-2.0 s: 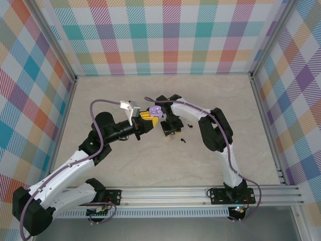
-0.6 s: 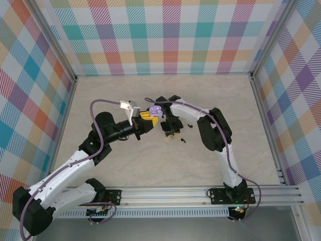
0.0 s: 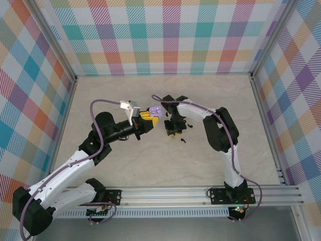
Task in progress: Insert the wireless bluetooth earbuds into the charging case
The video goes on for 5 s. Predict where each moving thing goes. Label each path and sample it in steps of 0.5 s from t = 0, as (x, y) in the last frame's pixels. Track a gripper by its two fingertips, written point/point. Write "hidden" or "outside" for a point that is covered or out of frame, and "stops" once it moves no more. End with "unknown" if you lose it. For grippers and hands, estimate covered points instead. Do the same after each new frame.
purple charging case: (156, 112) (156, 113) (157, 114) (158, 115) (163, 113) (166, 113) (168, 113) stops
purple earbud: (174, 137) (177, 132) (179, 124) (178, 114) (176, 108) (174, 108) (172, 108) stops
robot's left gripper: (156, 116)/(157, 118) (157, 116)/(158, 118) (156, 118)/(158, 119) (158, 119)/(160, 120) (163, 115)/(165, 116) (168, 115)/(169, 116) stops
robot's right gripper: (171, 135)/(175, 134) (175, 131)/(178, 132) (177, 121)/(179, 122) (177, 110)/(179, 111) (176, 104)/(177, 105) (173, 102)/(175, 103) (171, 104)/(173, 105) stops

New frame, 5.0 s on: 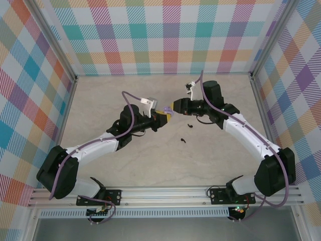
purple charging case: (168, 111) (159, 114) (156, 114) (155, 114) (155, 114) (155, 114) (156, 114) (157, 115) (158, 116) (161, 116) (166, 113)
purple earbud: (171, 109) hidden (178, 129) (179, 129) (179, 129) (179, 129) (179, 127) (179, 123) (180, 119) (179, 113) (176, 105)
robot's left gripper: (168, 115)/(170, 116) (159, 118)/(161, 118) (156, 117)/(158, 118) (156, 118)/(157, 119) (156, 118)/(157, 119) (155, 118)/(157, 119) (155, 118)/(157, 119) (155, 118)/(157, 119) (157, 122)/(159, 122) (161, 120)/(163, 120) (167, 116)/(169, 116)
robot's right gripper: (171, 106)/(173, 107) (177, 115)/(180, 115) (177, 126)/(180, 126) (175, 127)/(181, 127) (175, 128)/(181, 127) (176, 128)/(181, 128) (176, 129)/(180, 128) (178, 128)/(181, 128) (183, 122)/(186, 124) (179, 104)/(180, 105) (178, 97)/(179, 98)

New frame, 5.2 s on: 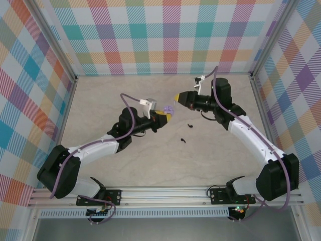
purple earbud: (175, 102) (172, 105) (170, 107) (170, 107) (170, 108) (169, 109) (169, 110) (169, 111) (169, 111) (169, 111) hidden
robot's right gripper: (175, 98)/(176, 99) (170, 102)/(172, 102) (170, 102)/(172, 103) (170, 103)/(171, 103) (169, 104)/(171, 104) (168, 105)/(171, 106) (167, 106)/(171, 106) (169, 106)/(173, 106) (172, 107)/(176, 107) (168, 109)/(172, 108) (164, 111)/(168, 111)

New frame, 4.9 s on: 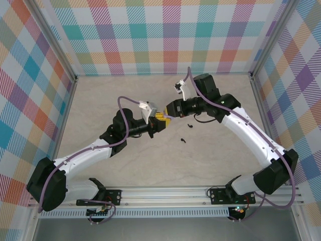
purple charging case: (169, 114) (167, 114) (169, 114) (172, 114) (173, 115) (173, 109) (173, 106) (173, 105) hidden hidden hidden
robot's left gripper: (168, 118)/(169, 120) (166, 118)/(167, 120) (169, 118)/(170, 120) (172, 118)/(173, 120) (174, 118)/(174, 120) (171, 111)/(173, 111) (173, 101)/(175, 101) (173, 107)/(174, 107) (170, 110)/(172, 109) (165, 111)/(174, 110) (154, 104)/(165, 105)
robot's right gripper: (165, 111)/(168, 110) (173, 105)/(177, 104) (176, 109)/(177, 108) (172, 110)/(173, 110) (175, 107)/(176, 107) (187, 109)/(189, 109) (191, 118)/(194, 118) (192, 121)/(195, 121) stops

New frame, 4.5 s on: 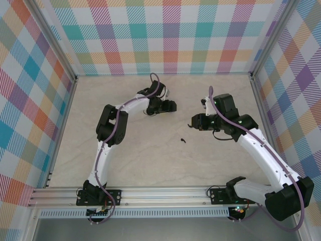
black charging case: (150, 111) (150, 111) (150, 111) (150, 111) (150, 111) (146, 120) (149, 130) (154, 133) (156, 134) stops
robot's left gripper: (165, 111)/(174, 110) (154, 104)/(166, 105) (146, 101)/(159, 105) (146, 107)/(157, 111) (147, 110)/(155, 113) (143, 118)/(150, 120) (146, 130)/(155, 131) (152, 132)/(160, 133) (150, 133)/(163, 134) (145, 121)/(153, 121) (148, 126)/(153, 126)
robot's right gripper: (191, 122)/(195, 122) (191, 122)/(195, 122) (191, 123)/(195, 123) (192, 123)/(196, 123) (192, 123)/(196, 123) (191, 125)/(196, 125) (188, 128)/(193, 128) (187, 129)/(191, 130) (186, 131)/(191, 131) (175, 136)/(179, 136) (162, 141)/(162, 141)

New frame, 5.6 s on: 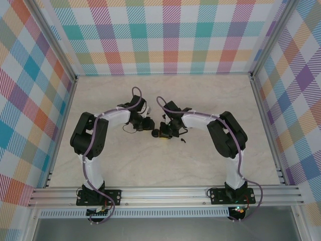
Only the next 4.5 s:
robot's left gripper: (149, 129)/(153, 129) (146, 137)/(150, 136) (142, 133)/(149, 133) (148, 134)/(155, 132) (150, 134)/(156, 132) (152, 135)/(157, 133) (153, 135)/(158, 134) (155, 135)/(158, 134) stops

